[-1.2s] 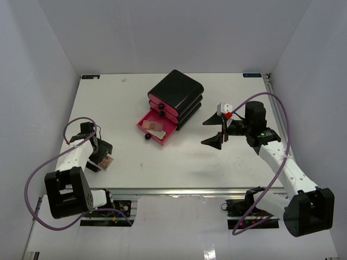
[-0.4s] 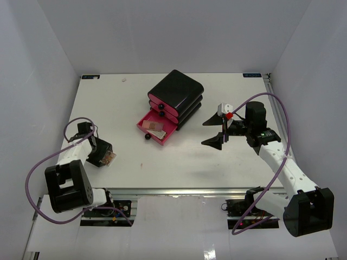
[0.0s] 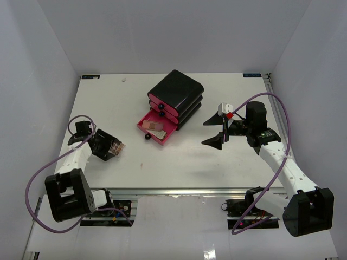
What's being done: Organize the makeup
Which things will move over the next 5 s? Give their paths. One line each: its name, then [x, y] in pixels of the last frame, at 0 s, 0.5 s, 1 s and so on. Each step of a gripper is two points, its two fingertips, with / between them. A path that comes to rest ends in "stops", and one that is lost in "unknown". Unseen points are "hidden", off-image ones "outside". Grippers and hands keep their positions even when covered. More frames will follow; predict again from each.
small brown eyeshadow palette: [117, 148] [142, 126] [153, 122] [162, 122] [163, 122] [163, 122] hidden hidden hidden hidden hidden
pink drawer with black knob: [158, 126] [158, 126] [158, 126] [158, 126] [158, 126] [158, 126] [158, 126] [162, 121] [168, 115] [170, 114] [171, 113]
robot's left gripper: [115, 154]/[120, 142] [140, 129]/[147, 118] [150, 127]/[158, 117] [151, 127]/[160, 114] [132, 120]/[145, 113] [102, 128]/[120, 125] [88, 134]/[106, 127] [87, 134]/[105, 127] [87, 133]/[105, 127] [92, 132]/[110, 127] [123, 129]/[138, 132]
robot's right gripper: [201, 141]/[203, 124] [201, 142]/[203, 124] [201, 142]/[203, 124] [201, 142]/[203, 124] [198, 153]/[195, 134] [156, 157]/[156, 152] [149, 150]/[149, 149] [151, 140]/[158, 127] [158, 132]/[165, 119] [158, 143]/[162, 127] [196, 124]/[203, 106]

